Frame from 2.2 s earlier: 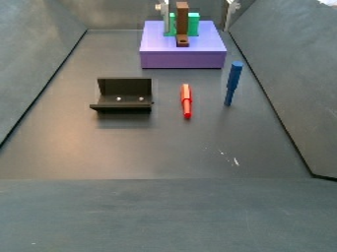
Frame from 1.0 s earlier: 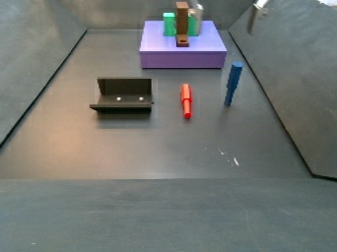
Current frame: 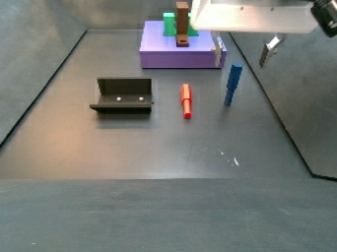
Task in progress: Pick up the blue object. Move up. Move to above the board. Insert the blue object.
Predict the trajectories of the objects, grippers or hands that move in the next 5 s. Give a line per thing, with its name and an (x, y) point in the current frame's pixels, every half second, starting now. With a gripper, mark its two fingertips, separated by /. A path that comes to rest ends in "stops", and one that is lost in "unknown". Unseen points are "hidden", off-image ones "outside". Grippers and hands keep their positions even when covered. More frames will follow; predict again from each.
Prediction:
blue peg: (233, 83) (233, 83) (233, 83) (233, 83) (233, 83) (237, 84) (238, 83) (238, 81) (243, 65) (256, 27) (265, 3)
gripper: (217, 63)/(259, 65) (216, 72)/(257, 74) (216, 75)/(257, 77) (217, 75)/(257, 77) (217, 75)/(257, 77) (228, 75)/(246, 76) (228, 75)/(246, 75) (228, 76)/(246, 77) (234, 58)/(253, 59) outside outside

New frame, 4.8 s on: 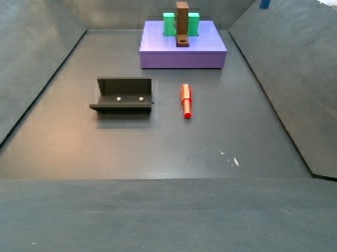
blue peg: (265, 3) hidden hidden hidden hidden (174, 0) (174, 3) (176, 3) (180, 4) stops

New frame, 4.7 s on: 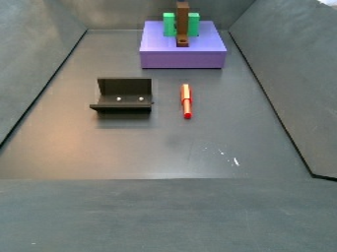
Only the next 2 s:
blue peg: (181, 5) (181, 5) (180, 6) (179, 8) (179, 12)
gripper: outside outside outside outside (172, 3)/(183, 3)

